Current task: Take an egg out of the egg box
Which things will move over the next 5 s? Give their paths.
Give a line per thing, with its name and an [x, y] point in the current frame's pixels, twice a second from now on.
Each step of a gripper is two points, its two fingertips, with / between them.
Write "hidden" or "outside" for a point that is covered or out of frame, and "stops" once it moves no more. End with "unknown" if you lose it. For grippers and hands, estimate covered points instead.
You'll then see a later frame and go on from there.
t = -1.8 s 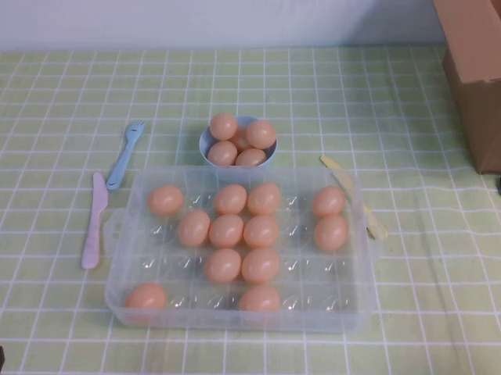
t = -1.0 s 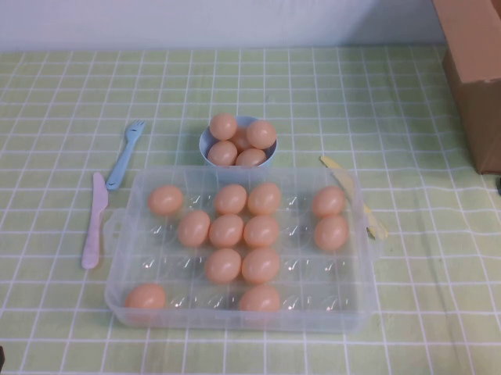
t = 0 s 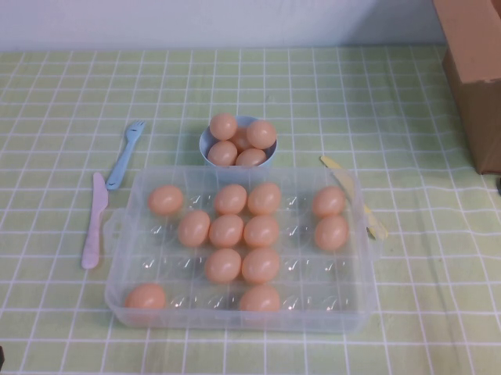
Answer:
robot's right gripper: outside outside outside [451, 266]/[451, 266] [323, 261]/[323, 261] [260, 277]/[290, 270] [239, 282]/[277, 277] [234, 280]/[275, 278] [239, 296]/[281, 294] [239, 299]/[280, 296] [240, 304]/[281, 301]

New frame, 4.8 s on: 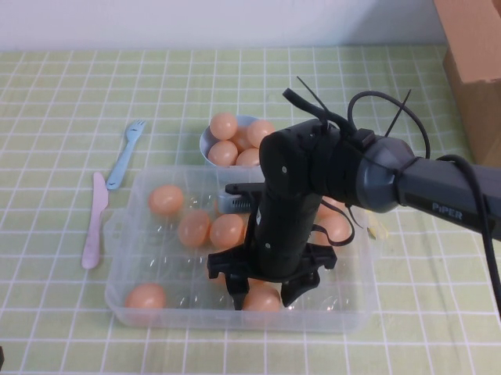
brown egg: [261, 300] [262, 294] [261, 276] [251, 208] [240, 141] [238, 139] [237, 143] [236, 148] stops
robot's right gripper: [240, 304]/[281, 301] [244, 305]/[278, 302] [241, 269]/[277, 266] [245, 138]/[276, 136] [218, 129]/[245, 123] [219, 143]/[245, 135] [219, 143]/[245, 134] [215, 144]/[244, 134] [211, 138]/[242, 127] [234, 116]/[249, 111] [299, 146]/[299, 146]

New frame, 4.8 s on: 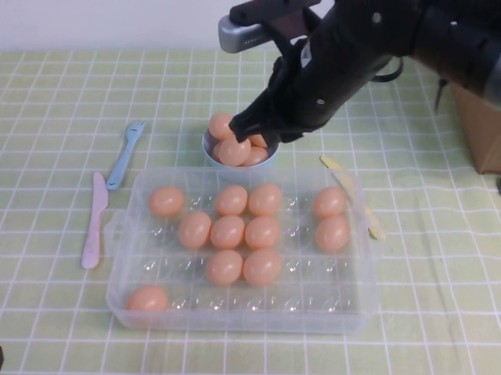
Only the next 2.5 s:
robot's right gripper: [270, 136]/[271, 136] [368, 185]/[369, 184] [439, 291]/[439, 291] outside outside outside

